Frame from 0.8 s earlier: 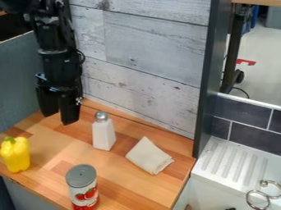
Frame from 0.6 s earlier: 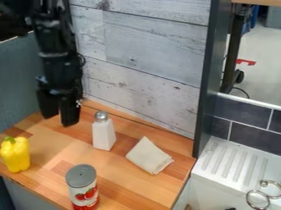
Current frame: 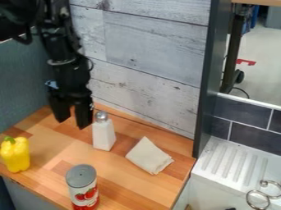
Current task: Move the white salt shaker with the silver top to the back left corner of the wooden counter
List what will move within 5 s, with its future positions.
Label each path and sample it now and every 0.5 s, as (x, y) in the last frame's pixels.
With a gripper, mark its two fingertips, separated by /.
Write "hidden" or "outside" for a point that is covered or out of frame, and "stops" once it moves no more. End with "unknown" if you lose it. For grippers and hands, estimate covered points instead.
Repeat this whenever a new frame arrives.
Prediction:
white salt shaker with silver top: (104, 132) (104, 132) (104, 132) (104, 132) (106, 134) (83, 113) (56, 94) (54, 106) (58, 118) stops
black robot gripper: (64, 120)/(85, 127) (76, 111)/(98, 118) (84, 116)/(105, 123) (90, 122)/(111, 128) (94, 125)/(111, 130) (70, 103)/(88, 108) (41, 85)/(60, 90) (41, 98)/(58, 101) (47, 110)/(63, 113) (43, 108)/(62, 111) (31, 98)/(56, 101)

